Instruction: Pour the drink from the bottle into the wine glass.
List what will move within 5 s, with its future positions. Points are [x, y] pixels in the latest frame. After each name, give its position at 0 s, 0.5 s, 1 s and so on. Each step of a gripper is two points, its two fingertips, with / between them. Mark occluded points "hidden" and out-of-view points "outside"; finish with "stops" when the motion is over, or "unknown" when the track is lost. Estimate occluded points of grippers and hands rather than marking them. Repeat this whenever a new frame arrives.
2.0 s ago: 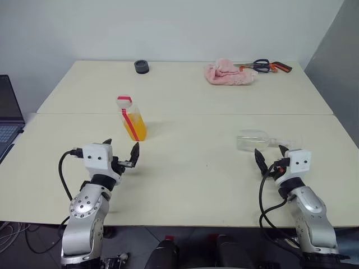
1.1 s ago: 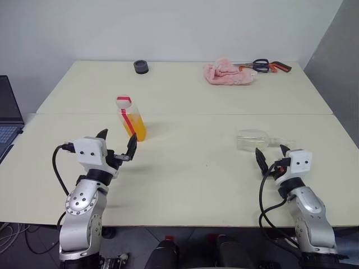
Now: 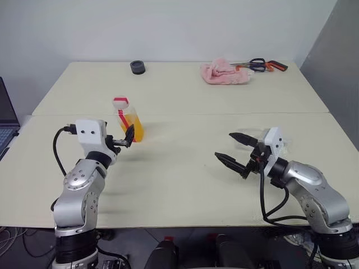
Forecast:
bottle of orange drink: [129, 120] [129, 120] [129, 120] [129, 118] [138, 117] [179, 122] [206, 141] stops
white bottle cap with red stripe: [121, 102] [121, 102] [121, 102] [121, 101] [128, 99] [174, 103] [204, 122] [208, 124] stops
left gripper: [106, 122]/[134, 124] [109, 113]/[135, 115] [114, 109]/[138, 111] [118, 109]/[135, 110] [126, 108]/[144, 109] [171, 111]/[187, 117] [205, 128]/[213, 141] [208, 131]/[215, 143] stops
right gripper: [215, 153]/[229, 134] [211, 150]/[225, 131] [210, 147]/[223, 127] [210, 147]/[223, 127] [208, 145]/[222, 123] [209, 137]/[223, 117] [195, 133]/[210, 110] [190, 130]/[208, 109] [196, 124]/[205, 113] [193, 127]/[203, 114] [190, 130]/[202, 115]

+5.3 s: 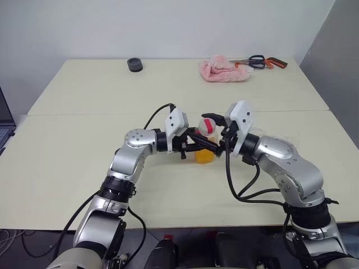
white bottle cap with red stripe: [207, 126] [206, 127] [205, 128] [205, 127] [206, 120] [206, 120] [206, 120] [204, 121] stops
left gripper: [206, 131]/[213, 145] [206, 132]/[212, 145] [205, 132]/[212, 146] [205, 131]/[212, 144] [205, 125]/[213, 138] stops
right gripper: [188, 132]/[201, 115] [189, 133]/[199, 116] [192, 135]/[195, 119] [194, 134]/[199, 117] [193, 128]/[213, 108] [194, 123]/[217, 108] [197, 119]/[210, 110] [197, 126]/[203, 112] [201, 125]/[212, 106] [196, 127]/[216, 106] [190, 127]/[210, 109]

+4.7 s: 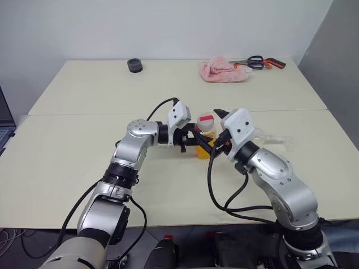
white bottle cap with red stripe: [205, 120] [202, 119] [199, 117] [199, 118] [201, 122] stops
right gripper: [191, 129]/[214, 110] [190, 125]/[207, 109] [189, 122]/[201, 108] [191, 124]/[197, 109] [193, 128]/[200, 109] [190, 128]/[206, 100] [191, 130]/[209, 104] [191, 126]/[210, 101] [195, 129]/[213, 104] [204, 127]/[223, 102] [194, 133]/[212, 106]

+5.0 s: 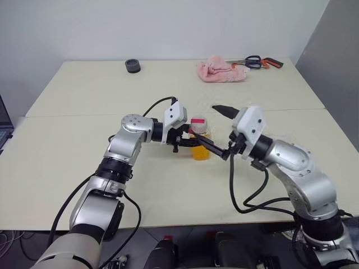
bottle of orange drink: [200, 139] [200, 139] [200, 139] [200, 139] [200, 139] [199, 138] [191, 134] [169, 123] [144, 114] [122, 111] [114, 110]
white bottle cap with red stripe: [199, 123] [199, 123] [199, 123] [199, 123] [201, 124] [242, 187] [234, 202] stops
left gripper: [201, 128]/[208, 142] [201, 128]/[208, 142] [201, 128]/[208, 142] [201, 128]/[208, 142] [201, 128]/[208, 142] [200, 128]/[207, 142] [192, 123]/[198, 136] [167, 113]/[176, 125] [138, 105]/[150, 113] [113, 103]/[128, 108] [102, 102]/[121, 107]
right gripper: [194, 133]/[212, 106] [189, 127]/[206, 100] [190, 125]/[209, 100] [193, 129]/[211, 104] [196, 129]/[214, 105] [194, 134]/[211, 108] [191, 143]/[206, 116] [186, 151]/[198, 122] [166, 146]/[176, 118] [153, 148]/[162, 119] [149, 147]/[159, 118]

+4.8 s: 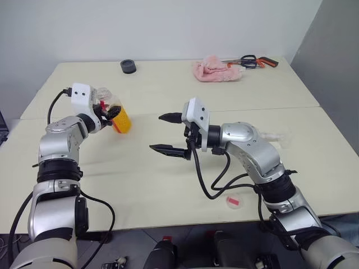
bottle of orange drink: [114, 110] [114, 110] [114, 110] [121, 108] [124, 107] [121, 109] [120, 109] [119, 109] [119, 109] [118, 109] [116, 110]
clear wine glass: [259, 137] [259, 137] [259, 137] [264, 138] [265, 139] [263, 138] [262, 138] [262, 136] [226, 122] [184, 113] [178, 120]
left gripper: [105, 103]/[121, 107] [99, 102]/[122, 106] [103, 113]/[126, 115] [117, 123]/[139, 131] [142, 133]/[159, 150] [169, 138]/[179, 161] [172, 137]/[182, 160] [171, 136]/[182, 157] [156, 132]/[171, 149] [139, 126]/[157, 140] [134, 117]/[153, 132]
right gripper: [149, 146]/[159, 118] [150, 147]/[159, 119] [158, 148]/[168, 122] [188, 155]/[200, 129] [224, 157]/[236, 133] [259, 151]/[268, 129] [268, 146]/[275, 129] [270, 141]/[274, 132] [230, 131]/[234, 126] [185, 127]/[190, 125] [173, 137]/[182, 131]

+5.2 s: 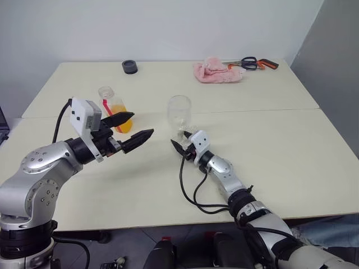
bottle of orange drink: [115, 110] [115, 110] [115, 110] [118, 109] [119, 109] [118, 109] [118, 109] [118, 109] [138, 104] [156, 94] [156, 87]
left gripper: [135, 114]/[154, 129] [136, 112]/[155, 128] [131, 120]/[151, 136] [98, 130]/[123, 136] [93, 118]/[118, 124] [99, 108]/[122, 114] [103, 103]/[124, 108] [107, 101]/[123, 104] [129, 95]/[144, 101] [155, 84]/[168, 94] [163, 75]/[167, 89]
right gripper: [171, 140]/[183, 131] [169, 143]/[186, 128] [183, 148]/[199, 132] [184, 159]/[196, 139] [179, 161]/[191, 139] [178, 165]/[188, 141] [178, 165]/[188, 140] [178, 164]/[188, 140] [183, 153]/[196, 128] [192, 136]/[209, 114] [191, 127]/[209, 108]

